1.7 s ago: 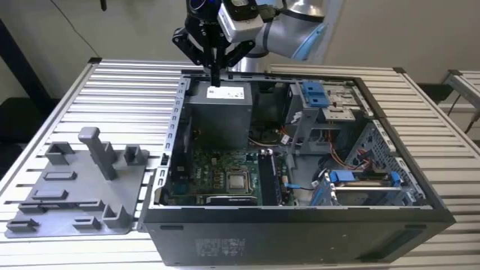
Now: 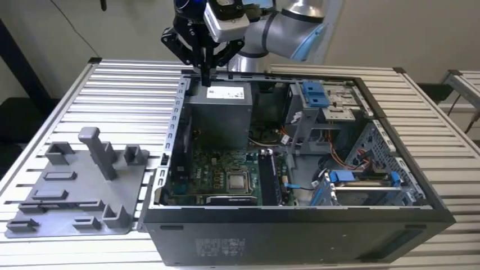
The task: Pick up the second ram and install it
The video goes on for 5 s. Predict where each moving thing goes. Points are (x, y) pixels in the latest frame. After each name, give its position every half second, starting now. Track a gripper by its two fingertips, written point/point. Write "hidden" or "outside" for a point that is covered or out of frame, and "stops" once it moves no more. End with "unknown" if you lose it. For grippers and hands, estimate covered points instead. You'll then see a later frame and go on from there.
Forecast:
gripper: (205, 83)/(204, 83) (199, 83)/(199, 83) (193, 83)/(192, 83) (186, 83)/(186, 83) (179, 83)/(179, 83) (172, 83)/(172, 83) (165, 83)/(165, 83) (157, 83)/(157, 83) (150, 83)/(150, 83) (143, 83)/(143, 83) (136, 83)/(135, 83)

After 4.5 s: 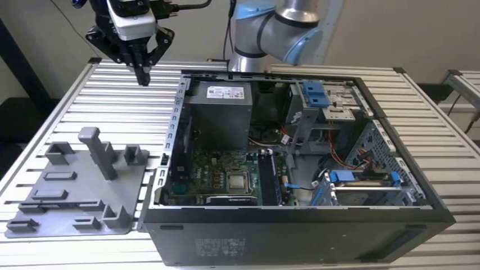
gripper: (143, 83)/(143, 83) (136, 83)/(135, 83) (128, 83)/(128, 83) (121, 83)/(121, 83) (113, 83)/(113, 83) (106, 83)/(106, 83) (99, 83)/(99, 83) (93, 83)/(93, 83) (87, 83)/(87, 83) (82, 83)/(82, 83) (76, 83)/(76, 83)

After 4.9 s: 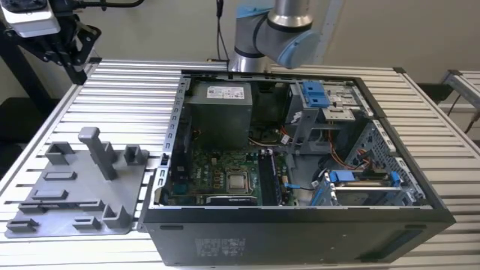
gripper: (77, 83)/(77, 83) (70, 83)/(70, 83) (63, 83)/(63, 83) (56, 83)/(56, 83) (50, 83)/(49, 83) (44, 84)/(44, 84) (43, 84)/(43, 84) (43, 84)/(43, 84) (41, 86)/(41, 86) (38, 91)/(38, 91) (35, 95)/(35, 95)

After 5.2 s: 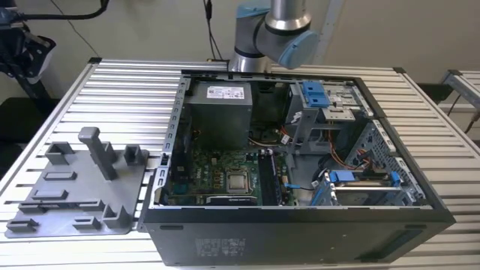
gripper: (34, 97)/(33, 97) (30, 102)/(30, 102) (26, 107)/(26, 107) (22, 112)/(22, 112) (18, 117)/(18, 117) (16, 120)/(16, 120) (16, 121)/(15, 121) (16, 125)/(16, 125) (14, 132)/(14, 132) stops

